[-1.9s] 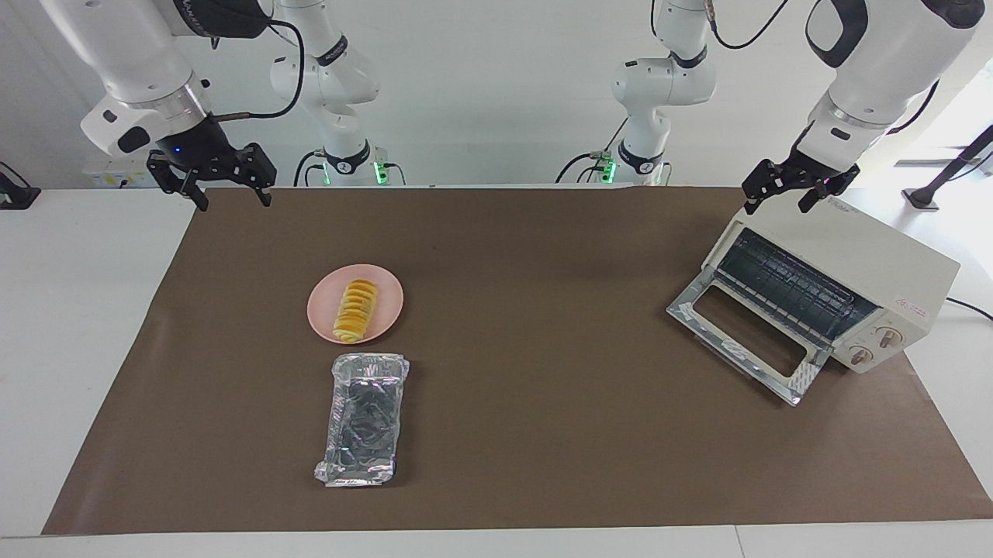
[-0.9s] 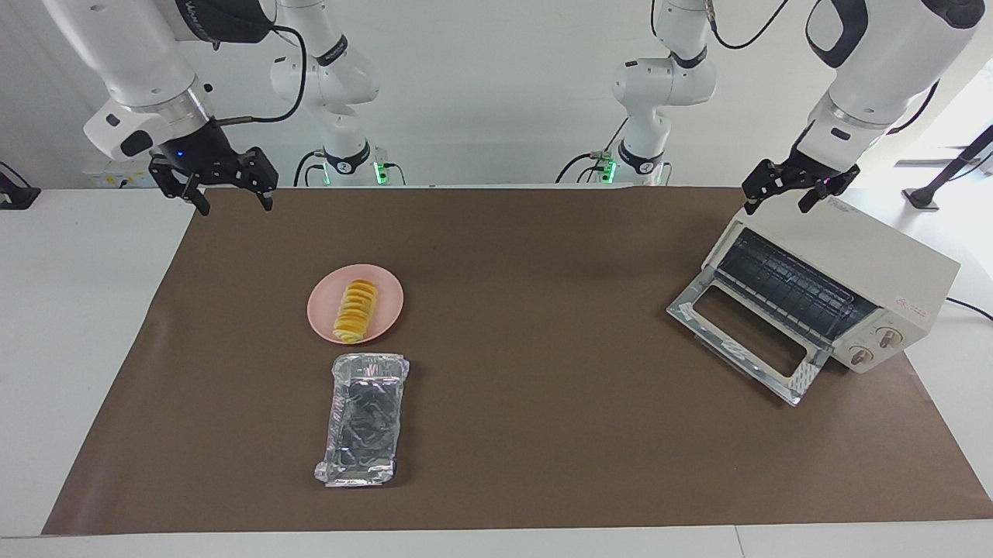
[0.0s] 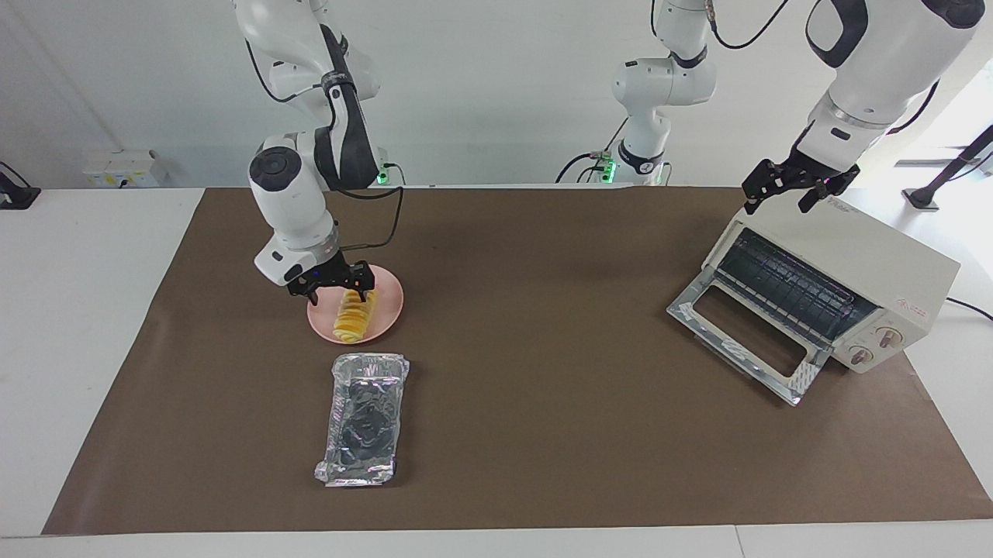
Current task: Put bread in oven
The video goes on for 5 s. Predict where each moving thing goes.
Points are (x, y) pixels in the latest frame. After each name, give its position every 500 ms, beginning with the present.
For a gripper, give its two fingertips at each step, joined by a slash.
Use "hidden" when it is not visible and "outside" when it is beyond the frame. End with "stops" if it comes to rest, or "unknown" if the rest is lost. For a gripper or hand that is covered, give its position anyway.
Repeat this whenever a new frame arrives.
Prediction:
yellow ridged bread loaf: (355, 310) (355, 310) (355, 310) (350, 312) (347, 315) (337, 314) (329, 343) (347, 405) (361, 432) (371, 430) (377, 421)
robot's right gripper: (316, 302)/(361, 299) (322, 306)/(364, 300) (324, 311)/(366, 305) (335, 315)/(360, 312) (343, 313)/(347, 313) (329, 309)/(334, 308) (320, 336)/(325, 336) (339, 402)/(344, 401) (357, 430)/(362, 429) (367, 429)/(372, 428) (366, 422)/(382, 417)

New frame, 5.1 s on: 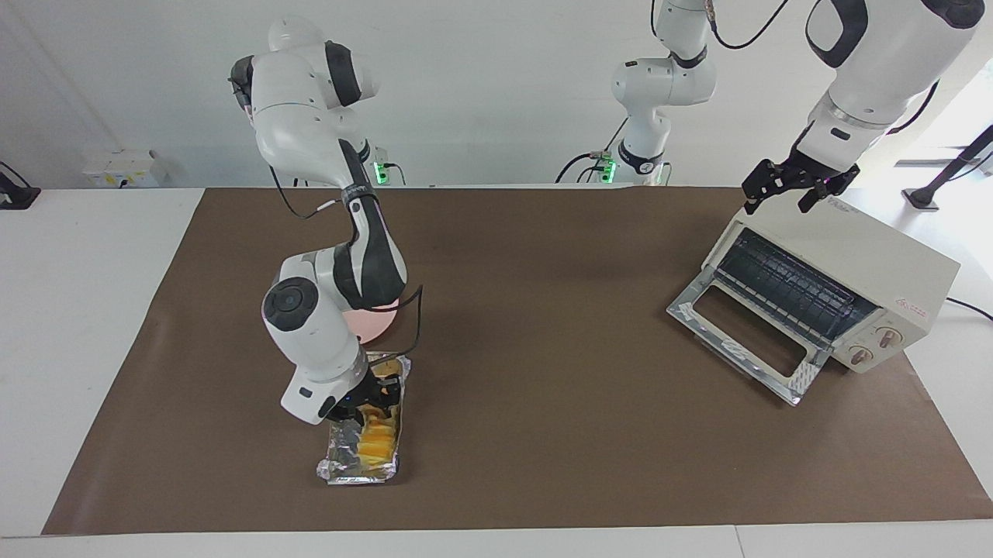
yellow ridged bread loaf: (379, 418) (379, 420) (379, 420) (375, 421) (383, 411) (454, 377) (530, 353) (548, 352) stops
aluminium foil tray: (366, 417) (366, 417) (366, 417) (362, 418) (373, 408) (447, 373) (527, 347) (546, 346) stops
robot's left gripper: (753, 210)/(803, 208) (753, 210)/(803, 208) (752, 210)/(803, 208) (732, 210)/(784, 209) (732, 210)/(784, 209) (733, 210)/(785, 209) (737, 210)/(789, 209) (752, 216)/(802, 214) (749, 223)/(798, 220) (693, 242)/(741, 236) (562, 287)/(607, 280)
robot's right gripper: (362, 421)/(385, 414) (317, 414)/(367, 402) (305, 412)/(353, 406) (322, 413)/(332, 412) (329, 399)/(330, 399) (413, 365)/(414, 365) (499, 337)/(500, 337) (510, 343)/(511, 343) (501, 343)/(518, 341) (444, 335)/(492, 337) (274, 333)/(328, 331)

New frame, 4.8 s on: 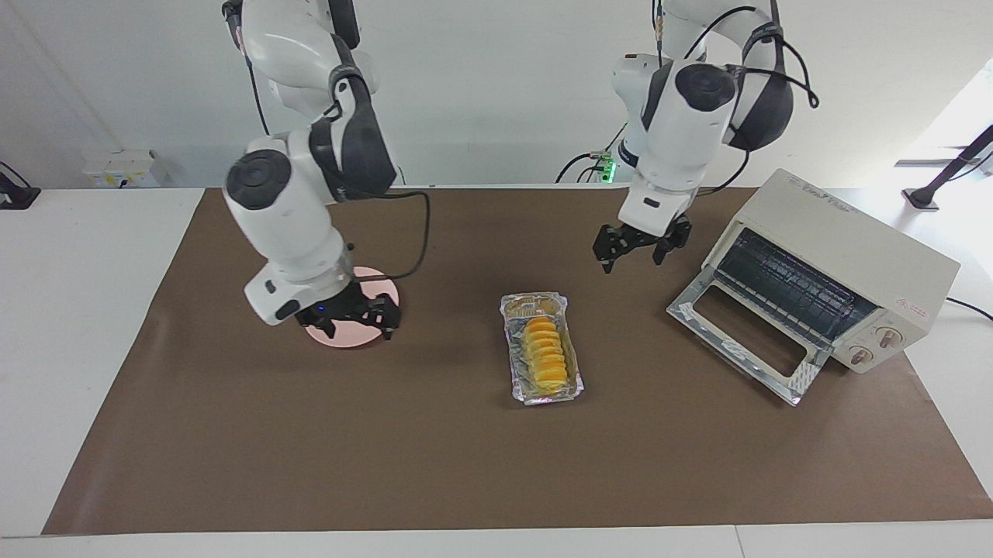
yellow ridged bread loaf: (545, 355) (545, 355) (545, 355) (545, 355) (547, 355) (571, 355) (680, 352) (745, 329) (760, 303) (773, 289) (779, 294)
aluminium foil tray: (541, 349) (541, 349) (541, 349) (541, 349) (544, 349) (567, 349) (678, 349) (746, 328) (760, 303) (772, 289) (779, 295)
robot's left gripper: (607, 272)/(653, 264) (499, 310)/(545, 305) (486, 340)/(529, 334) (486, 342)/(518, 339) (501, 348)/(512, 347) (531, 349)/(532, 349) (634, 357)/(634, 356) (717, 346)/(718, 346) (734, 318)/(734, 318) (751, 307)/(752, 306) (762, 318)/(762, 317)
robot's right gripper: (335, 334)/(387, 336) (190, 311)/(248, 307) (143, 241)/(202, 238) (155, 195)/(214, 191) (161, 189)/(221, 185) stops

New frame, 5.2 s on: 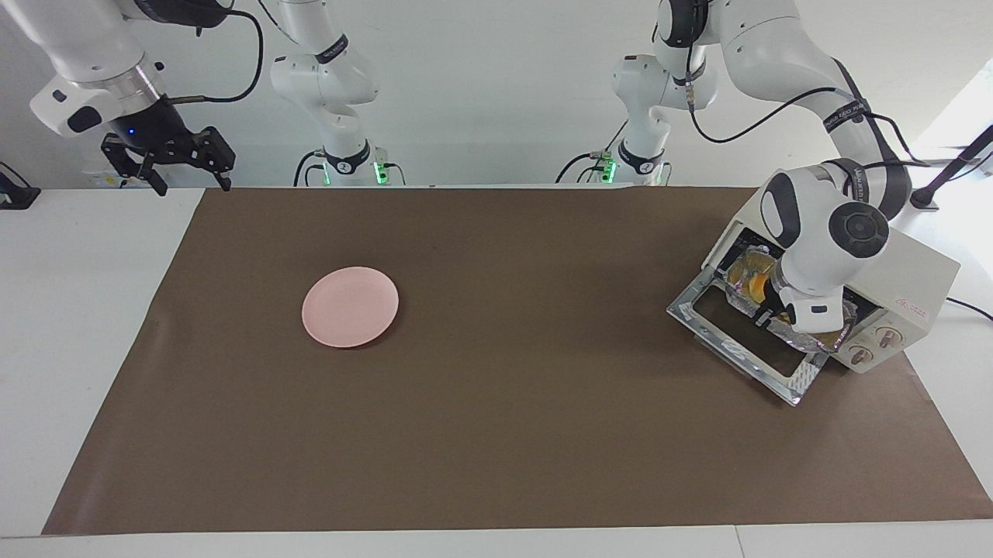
robot's left gripper: (763, 318)/(763, 317) (771, 310)/(771, 309) (775, 304)/(777, 301) (769, 312)/(789, 289) (772, 319)/(801, 288) (798, 312)/(838, 289) (824, 273)/(868, 260) (806, 253)/(851, 244) (775, 239)/(822, 234) (748, 226)/(796, 225) (742, 227)/(790, 225)

